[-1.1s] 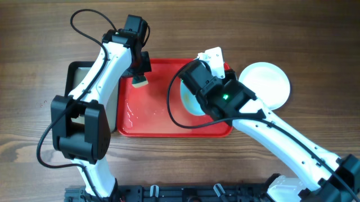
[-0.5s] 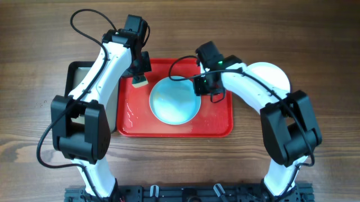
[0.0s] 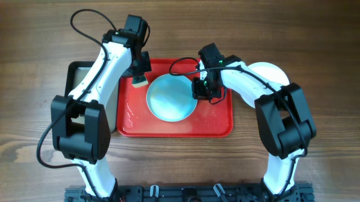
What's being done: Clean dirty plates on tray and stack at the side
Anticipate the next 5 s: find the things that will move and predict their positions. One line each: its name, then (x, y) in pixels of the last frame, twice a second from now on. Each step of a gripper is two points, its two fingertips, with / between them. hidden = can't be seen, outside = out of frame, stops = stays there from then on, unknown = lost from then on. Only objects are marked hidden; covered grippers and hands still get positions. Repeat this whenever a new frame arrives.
light blue plate: (172, 98) (210, 76) (214, 63) (241, 65) (267, 72) (265, 76) (263, 81) (262, 84) stops
green and yellow sponge: (139, 81) (139, 81) (139, 81) (132, 82) (122, 84) (110, 88) (98, 91) (91, 93) stops
robot's left gripper: (138, 72)/(138, 72) (138, 72)/(138, 72) (138, 72)/(138, 72) (138, 72)/(138, 72) (110, 77)/(110, 77) (94, 81)/(95, 81) (86, 100)/(109, 91) (79, 81)/(104, 69) stops
robot's right gripper: (196, 98)/(196, 98) (238, 73)/(239, 73) (237, 66)/(237, 66) (247, 69)/(247, 69) (290, 90)/(291, 90) (274, 76)/(289, 86) (264, 71)/(282, 81) (286, 60)/(317, 68) (294, 67)/(333, 71) (247, 105)/(275, 99) (247, 107)/(275, 100)

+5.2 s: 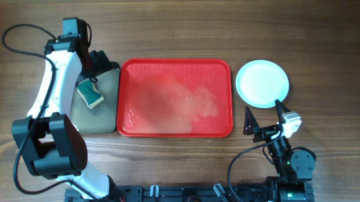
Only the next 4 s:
robot's left gripper: (79, 81)/(105, 69) (63, 42)/(95, 26) (77, 92)/(107, 87) (95, 107)/(123, 106) stops

